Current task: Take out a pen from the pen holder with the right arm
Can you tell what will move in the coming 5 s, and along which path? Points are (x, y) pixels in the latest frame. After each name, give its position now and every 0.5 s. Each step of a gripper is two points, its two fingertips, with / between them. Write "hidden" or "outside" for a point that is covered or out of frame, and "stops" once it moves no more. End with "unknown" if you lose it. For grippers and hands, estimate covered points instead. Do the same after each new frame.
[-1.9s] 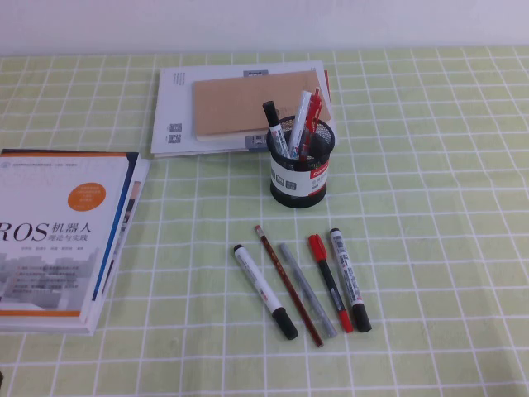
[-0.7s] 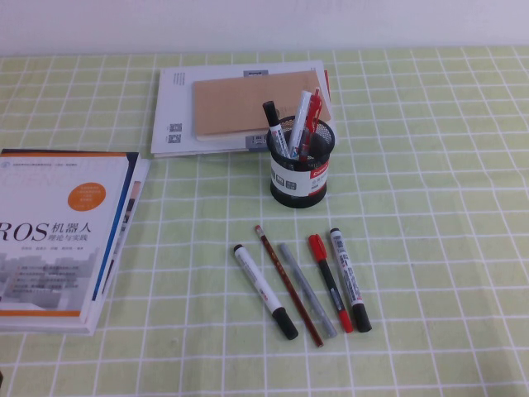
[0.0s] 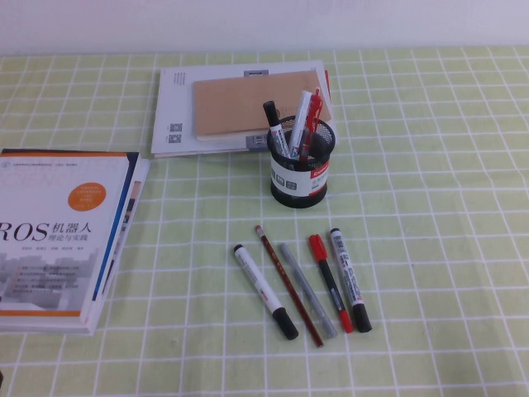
white marker with black cap: (283, 147) (283, 147) (283, 147) (283, 147) (283, 147) (283, 147) (283, 147) (283, 147) (283, 147) (283, 147) (287, 133)
black robot gripper: outside outside (450, 225)/(437, 201) (301, 190)/(293, 164) (281, 177)/(277, 148) (261, 163)/(261, 131) (246, 153)/(249, 120) (249, 157)/(254, 125) (252, 154)/(265, 123) (253, 152)/(267, 124) (254, 138)/(267, 110)

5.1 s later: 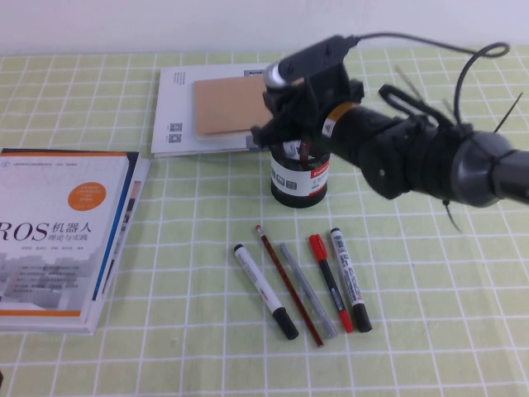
white marker with black cap: (288, 129) (314, 79) (332, 147) (322, 244) (317, 274) (318, 281) stops
black robot gripper: (254, 135)/(267, 106) (282, 59)/(284, 39) (291, 105)/(289, 90) (270, 204)/(268, 191) (266, 235)/(263, 223) (276, 245)/(267, 231) (322, 244)/(303, 220) (419, 228)/(396, 193) outside outside outside

